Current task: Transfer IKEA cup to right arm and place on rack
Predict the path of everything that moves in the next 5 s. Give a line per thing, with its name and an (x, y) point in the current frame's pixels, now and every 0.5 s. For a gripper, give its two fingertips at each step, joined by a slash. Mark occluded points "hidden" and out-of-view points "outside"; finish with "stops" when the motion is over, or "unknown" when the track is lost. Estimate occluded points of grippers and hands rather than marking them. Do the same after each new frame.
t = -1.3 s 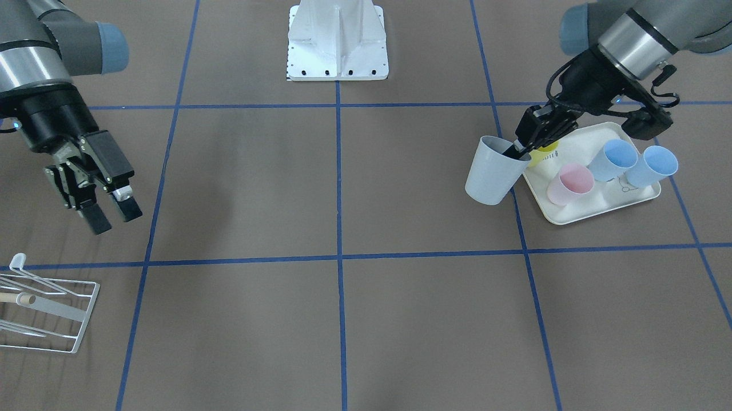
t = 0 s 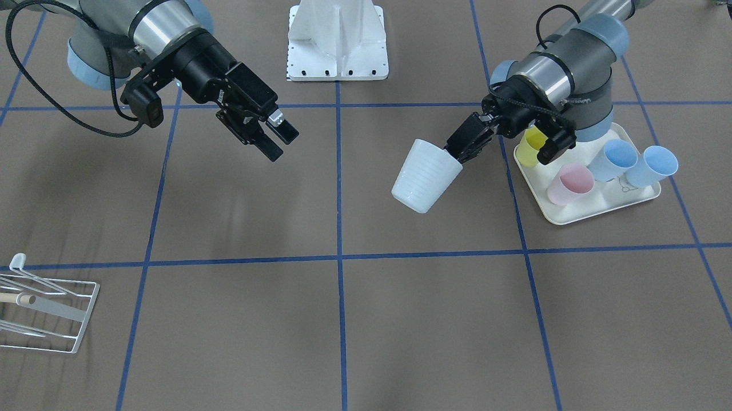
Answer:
white cup: (426, 176) (396, 160) (367, 144) (340, 130) (331, 129) (323, 134) (295, 158) (244, 203) (179, 242) (95, 272) (21, 298)
robot's left gripper: (417, 175)/(417, 174) (382, 161)/(382, 160) (352, 138)/(352, 137) (333, 135)/(333, 134) (325, 134)/(325, 133) (326, 136)/(326, 132) (342, 143)/(345, 120) (360, 152)/(359, 126) (439, 162)/(425, 137) (533, 167)/(496, 158) (615, 161)/(569, 161)
robot's right gripper: (304, 134)/(290, 152) (319, 135)/(303, 153) (332, 143)/(316, 158) (336, 142)/(320, 157) (339, 140)/(323, 155) (338, 147)/(326, 158) (311, 166)/(300, 178) (259, 217)/(247, 228) (188, 267)/(162, 273) (99, 306)/(60, 302) outside

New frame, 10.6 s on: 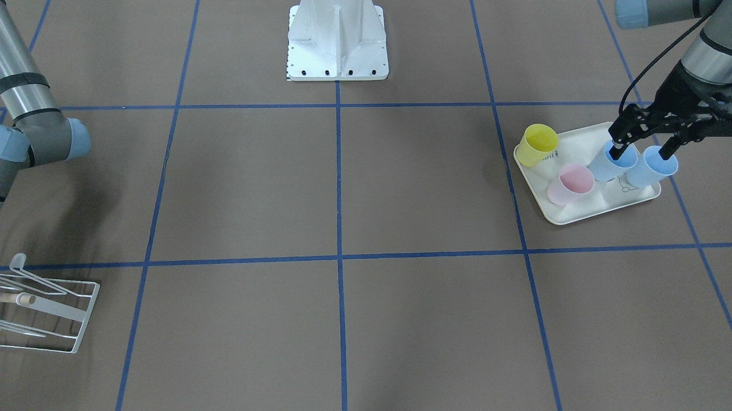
robot's left gripper: (660, 159)/(613, 159) (660, 157)/(612, 157) (659, 157)/(612, 157) (659, 158)/(612, 158) (659, 158)/(612, 158) (660, 158)/(613, 158) (681, 154)/(633, 153) (713, 151)/(669, 148) (730, 153)/(688, 150) (716, 140)/(679, 141) (714, 132)/(678, 136)
robot's right gripper: outside outside outside outside outside outside outside outside (63, 256)/(19, 261) (90, 250)/(47, 256) (101, 250)/(58, 256)

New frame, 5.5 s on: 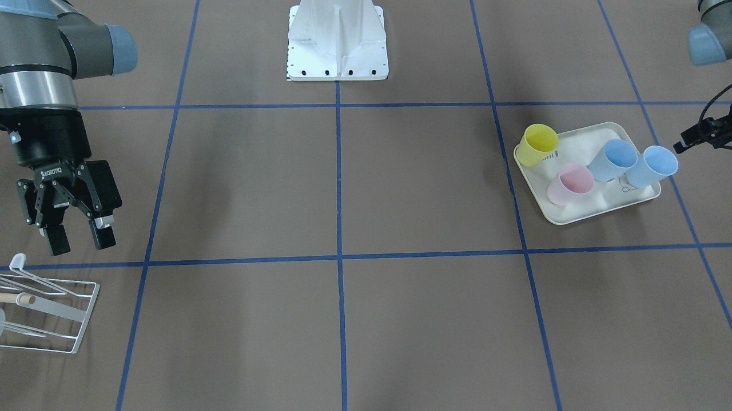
light blue cup: (652, 167) (652, 167) (652, 167) (652, 167) (652, 167) (654, 166) (680, 172) (701, 187) (684, 212) (602, 204) (521, 197)
robot's left gripper: (713, 146)/(678, 150) (703, 156)/(669, 161) (694, 160)/(660, 165) (688, 163)/(662, 167) (675, 166)/(663, 167) (670, 165)/(669, 166) (695, 161)/(694, 161) outside (710, 205)/(709, 205) (600, 212)/(600, 213) (530, 194)/(530, 195)
robot's right gripper: (107, 249)/(64, 255) (110, 248)/(67, 254) (112, 247)/(70, 254) (121, 245)/(78, 252) (125, 244)/(82, 251) (126, 243)/(84, 250) (129, 240)/(86, 248) (151, 229)/(111, 238) (203, 205)/(170, 215) (255, 172)/(233, 183) (290, 140)/(275, 154)

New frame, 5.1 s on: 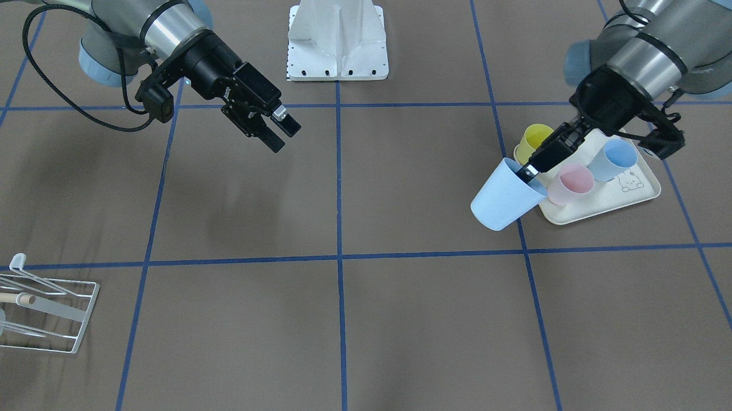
light blue cup: (507, 195) (461, 158) (416, 122) (388, 105) (367, 98) (347, 92) (340, 90) (337, 90) (329, 94) (320, 98) (317, 101)
robot's left gripper: (517, 191)/(516, 191) (450, 160)/(450, 160) (400, 119)/(401, 119) (362, 95)/(363, 95) (342, 87)/(342, 87) (336, 92)/(336, 92) (332, 94)/(332, 93) (324, 93)/(325, 93) (317, 97)/(317, 97) stops
robot's right gripper: (296, 135)/(281, 150) (323, 113)/(310, 132) (326, 94)/(319, 118) (327, 93)/(320, 117) (326, 98)/(319, 121) (325, 100)/(318, 123) (326, 100)/(319, 122) (326, 100)/(319, 122) (326, 100)/(319, 122) (326, 100)/(319, 122) (327, 107)/(321, 124)

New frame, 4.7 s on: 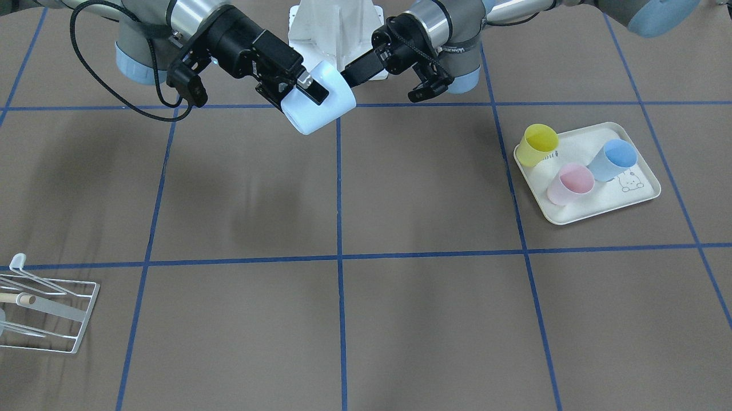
light blue cup: (318, 99) (317, 101) (316, 103) (240, 177) (166, 247) (108, 288) (51, 329) (7, 354) (0, 347) (0, 343) (0, 339)
robot's left gripper: (312, 101)/(312, 101) (311, 96)/(317, 89) (325, 95)/(338, 80) (340, 103)/(352, 85) (348, 114)/(341, 87) (390, 126)/(365, 104) (452, 141)/(418, 133) (506, 141)/(467, 145) (545, 132)/(504, 140) stops
robot's right gripper: (326, 101)/(319, 122) (326, 110)/(321, 125) (310, 118)/(306, 135) (240, 191)/(237, 204) (151, 267)/(134, 275) (71, 320)/(43, 319) outside outside outside outside outside

